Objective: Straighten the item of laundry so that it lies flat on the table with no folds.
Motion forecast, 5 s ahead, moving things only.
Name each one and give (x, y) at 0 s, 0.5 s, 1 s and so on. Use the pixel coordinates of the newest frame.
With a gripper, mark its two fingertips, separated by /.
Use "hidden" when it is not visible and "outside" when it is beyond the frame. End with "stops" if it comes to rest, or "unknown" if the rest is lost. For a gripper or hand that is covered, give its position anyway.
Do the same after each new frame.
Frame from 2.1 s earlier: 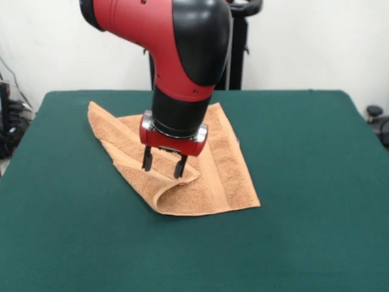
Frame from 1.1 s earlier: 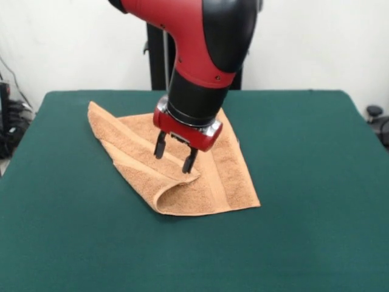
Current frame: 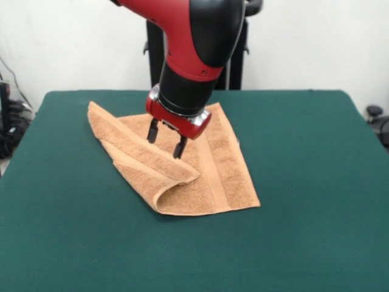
gripper: (173, 155)/(155, 143) (174, 158)/(156, 146) (175, 165)/(157, 153) (172, 172)/(154, 160) (173, 175)/(155, 163) (179, 176)/(161, 164) (176, 176)/(157, 163) (175, 177)/(156, 164) (169, 189)/(151, 176) (168, 193)/(151, 179) (168, 193)/(152, 178)

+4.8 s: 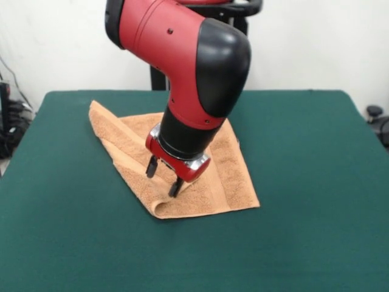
gripper: (168, 193)/(152, 178) (167, 189)/(150, 174) (166, 171)/(147, 155) (165, 158)/(146, 142) (167, 170)/(148, 154) (167, 177)/(150, 161) (167, 178)/(150, 162) (169, 185)/(152, 170) (171, 190)/(154, 174) (175, 193)/(158, 178) (186, 200)/(169, 184)

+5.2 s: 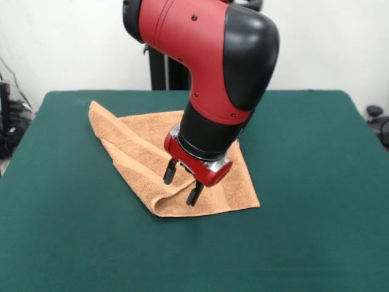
gripper: (186, 201)/(169, 185) (185, 201)/(169, 185) (185, 202)/(168, 185) (185, 209)/(169, 192) (185, 212)/(169, 196) (185, 213)/(169, 196) (185, 214)/(169, 197) (185, 214)/(169, 197) (185, 214)/(169, 197) (183, 215)/(167, 198) (177, 218)/(161, 201)

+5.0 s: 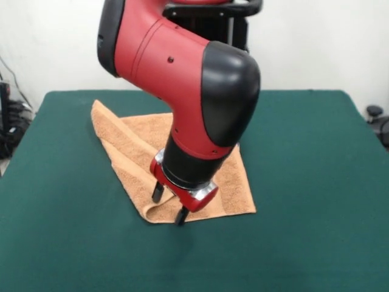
gripper: (175, 220)/(159, 203) (168, 208)/(152, 191) (185, 170)/(170, 153) (189, 160)/(173, 144) (186, 161)/(170, 146) (201, 168)/(185, 153) (206, 170)/(189, 155) (201, 167)/(185, 153) (199, 163)/(183, 150) (201, 163)/(184, 150) (206, 165)/(189, 152)

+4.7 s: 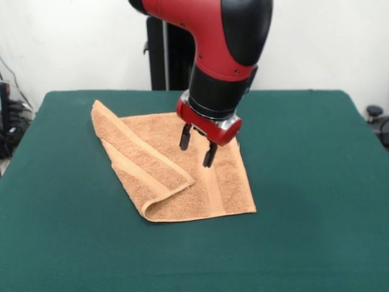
gripper: (202, 163)/(186, 150) (211, 167)/(194, 154) (213, 170)/(196, 157) (207, 173)/(190, 160) (196, 172)/(179, 160) (194, 171)/(177, 159) (194, 169)/(177, 157) (190, 163)/(174, 151) (188, 158)/(172, 147) (186, 158)/(170, 146) (175, 156)/(160, 144)

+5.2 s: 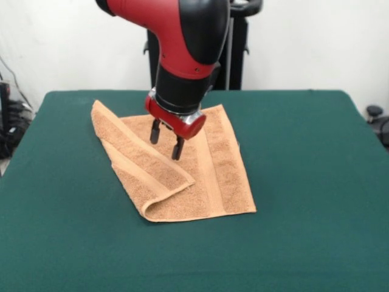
gripper: (172, 156)/(157, 144) (170, 155)/(154, 143) (169, 156)/(153, 144) (168, 156)/(152, 144) (166, 158)/(150, 146) (159, 156)/(144, 144) (155, 155)/(140, 143) (156, 160)/(141, 148) (155, 162)/(140, 150) stops

